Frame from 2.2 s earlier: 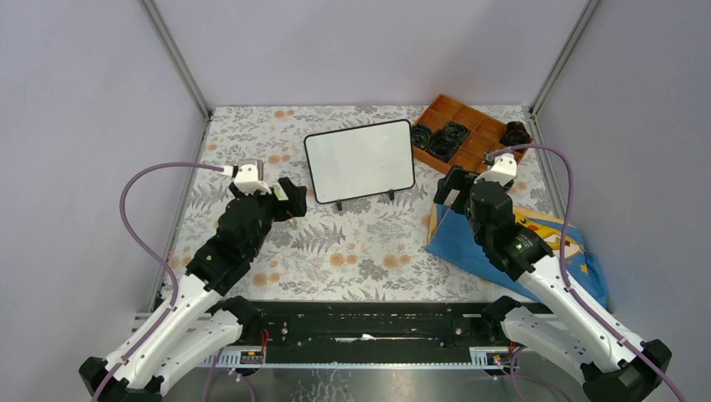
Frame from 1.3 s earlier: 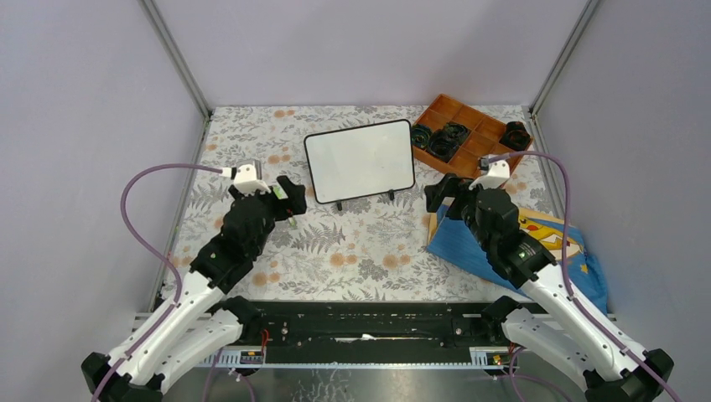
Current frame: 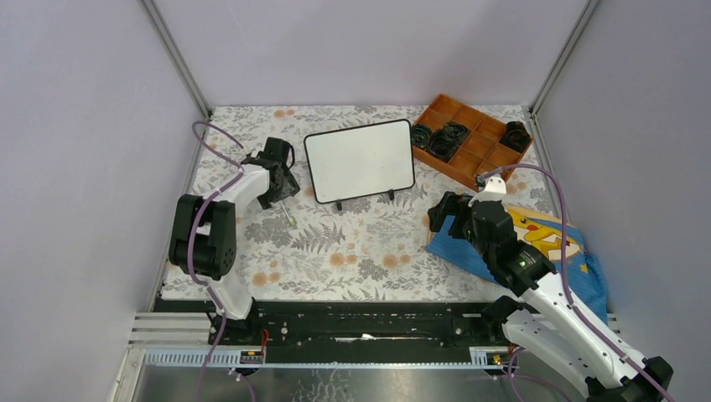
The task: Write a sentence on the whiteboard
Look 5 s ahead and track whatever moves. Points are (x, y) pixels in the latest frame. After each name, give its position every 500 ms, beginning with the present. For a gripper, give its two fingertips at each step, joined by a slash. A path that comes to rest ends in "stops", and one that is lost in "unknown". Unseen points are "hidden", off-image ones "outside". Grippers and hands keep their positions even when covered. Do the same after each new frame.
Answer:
white marker pen: (286, 208) (286, 208) (283, 209) (279, 204) (290, 199) (314, 203) (320, 203) (326, 209) (329, 212) (334, 216) (340, 221)
green marker cap: hidden hidden hidden hidden hidden (306, 173) (312, 173) (317, 177) (320, 180) (324, 184) (330, 190)
robot's left gripper: (271, 205)/(289, 195) (271, 207)/(281, 202) (276, 204)/(277, 204) (275, 202)/(275, 202) (288, 184)/(288, 184) (313, 188)/(313, 188) (320, 190)/(320, 190) (325, 193)/(325, 193) (329, 197)/(329, 197) (326, 190)/(329, 194) (335, 191)/(337, 193)
robot's right gripper: (430, 211)/(461, 214) (430, 211)/(461, 214) (429, 211)/(460, 214) (429, 212)/(460, 215) (399, 212)/(422, 207) (349, 213)/(366, 205) (327, 208)/(337, 203) (320, 209)/(324, 205) (319, 210)/(320, 210) (328, 216)/(328, 216) (331, 221)/(331, 221)

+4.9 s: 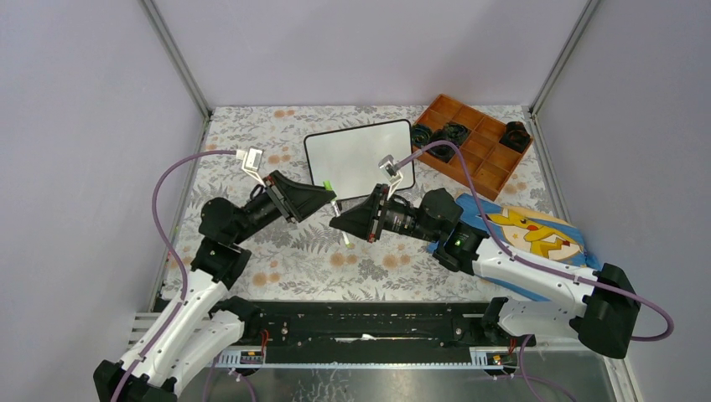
white marker pen: (340, 221) (339, 222) (338, 223) (338, 224) (338, 225) (351, 231) (371, 235) (414, 235) (421, 238) stops
green marker cap: (330, 190) (329, 192) (328, 193) (327, 194) (327, 194) (333, 195) (313, 175) hidden hidden hidden (302, 232)
robot's left gripper: (334, 190)/(336, 192) (339, 193)/(340, 194) (339, 196)/(339, 196) (338, 196)/(338, 196) (337, 196)/(337, 196) (343, 199)/(343, 199) (324, 175)/(324, 175) (302, 231)/(302, 231) (298, 237)/(298, 237) (300, 234)/(302, 234) (299, 234)/(304, 232)
robot's right gripper: (331, 221)/(331, 221) (331, 223)/(331, 223) (327, 227)/(334, 216) (326, 220)/(331, 213) (326, 215)/(326, 215) (339, 223)/(339, 222) (360, 229)/(360, 228) (412, 230)/(412, 230) stops

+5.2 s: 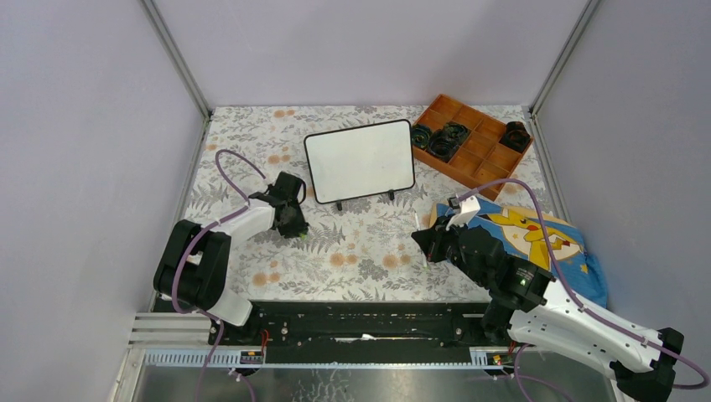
white marker pen: (421, 240) (419, 240) (402, 243) (373, 246) (362, 247) (361, 248) (361, 247) (357, 233) (349, 210) (345, 201) (344, 200)
robot's left gripper: (299, 234)/(304, 231) (291, 230)/(312, 221) (306, 197)/(325, 195) (338, 215)/(343, 228) (351, 225)/(353, 236) (359, 229)/(359, 235) (358, 230)/(358, 230) (352, 217)/(352, 217) (337, 196)/(337, 196) (331, 189)/(331, 189) (330, 188)/(330, 188)
robot's right gripper: (416, 233)/(416, 233) (416, 233)/(416, 233) (394, 237)/(394, 237) (360, 243)/(360, 243) (351, 242)/(351, 242) (351, 243)/(351, 243) (350, 242)/(350, 242) (347, 244)/(356, 229) (353, 215)/(361, 208) (344, 206)/(350, 201) (344, 196)/(348, 194)

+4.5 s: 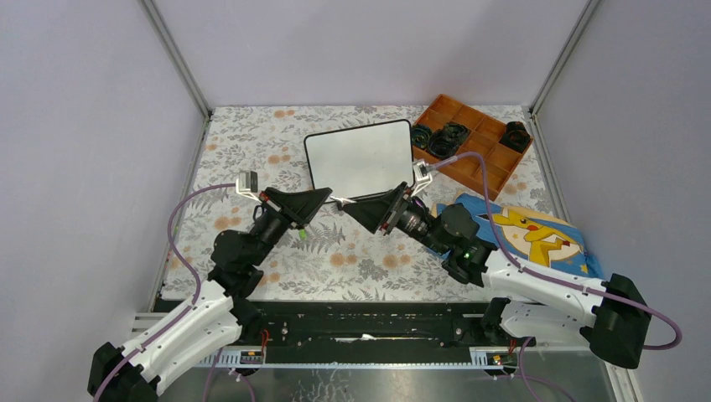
white marker pen: (344, 201) (344, 200) (343, 199) (343, 199) (342, 198) (342, 198) (346, 198) (381, 195) (414, 208) (420, 212) (421, 213)
robot's left gripper: (331, 189)/(331, 189) (330, 188)/(330, 188) (329, 187)/(329, 187) (331, 188)/(331, 188) (329, 187)/(329, 187) (330, 187)/(330, 187) (332, 190)/(329, 187) (312, 200)/(315, 193) (284, 203)/(307, 200) (295, 210)/(322, 210) (311, 198)/(339, 199)
robot's right gripper: (344, 205)/(350, 201) (344, 196)/(348, 194) (343, 196)/(347, 193) (343, 195)/(345, 193) (342, 194)/(344, 193) (342, 193)/(344, 192) (343, 194)/(344, 193) (380, 192)/(382, 191) (414, 206)/(417, 206) stops

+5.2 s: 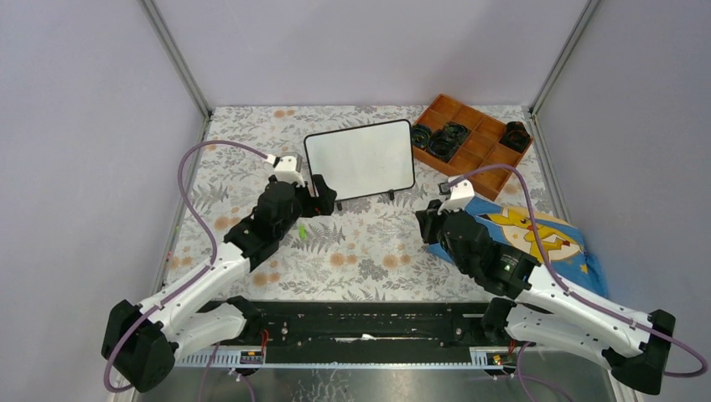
white marker pen: (421, 214) (418, 210) (400, 208) (408, 208) (416, 208) (421, 208) (422, 209) stops
black-framed whiteboard: (360, 161) (360, 161) (360, 161) (360, 161) (360, 161) (360, 161) (360, 162) (361, 163) (365, 170) (369, 179) (372, 189)
robot's left gripper: (308, 192)/(336, 193) (310, 195)/(336, 194) (318, 203)/(340, 200) (338, 207)/(355, 205) (331, 211)/(345, 208) (334, 206)/(345, 204) (336, 207)/(341, 205) (337, 207)/(340, 207) (341, 216)/(344, 216) (344, 225)/(347, 225) (346, 235)/(349, 235)
robot's right gripper: (418, 212)/(422, 211) (414, 207)/(417, 206) (398, 205)/(401, 204) (408, 202)/(411, 201) (416, 205)/(419, 204) (418, 204)/(421, 203) (419, 204)/(422, 203) (420, 207)/(423, 206) stops

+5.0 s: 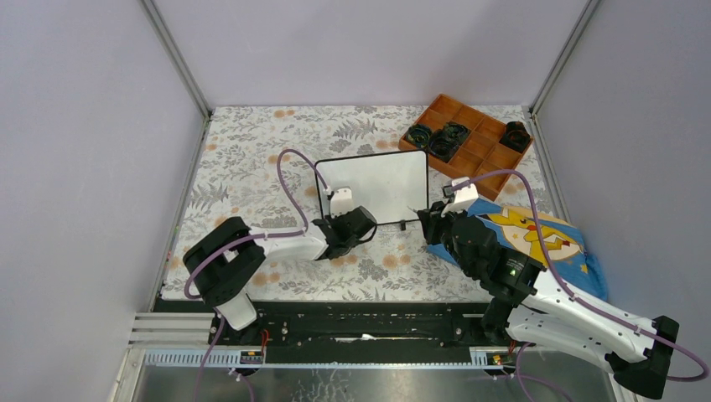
white marker pen: (422, 214) (424, 216) (424, 218) (422, 221) (416, 221) (410, 215) (408, 210) (409, 209) (407, 209) (404, 212) (403, 213)
robot's left gripper: (346, 235)/(349, 235) (347, 241)/(350, 241) (339, 236)/(360, 233) (319, 216)/(344, 213) (308, 201)/(331, 201) (304, 185)/(329, 188) (284, 192)/(310, 189) (288, 182)/(307, 175) (303, 180)/(317, 176) (309, 184)/(325, 184) (296, 183)/(317, 178)
robot's right gripper: (420, 211)/(423, 210) (422, 213)/(425, 212) (424, 214)/(427, 214) (421, 216)/(424, 216) (414, 219)/(417, 218) (408, 210)/(411, 209) (405, 205)/(408, 204) (406, 204)/(409, 203) (406, 205)/(409, 204) (401, 208)/(404, 207) (400, 210)/(403, 209)

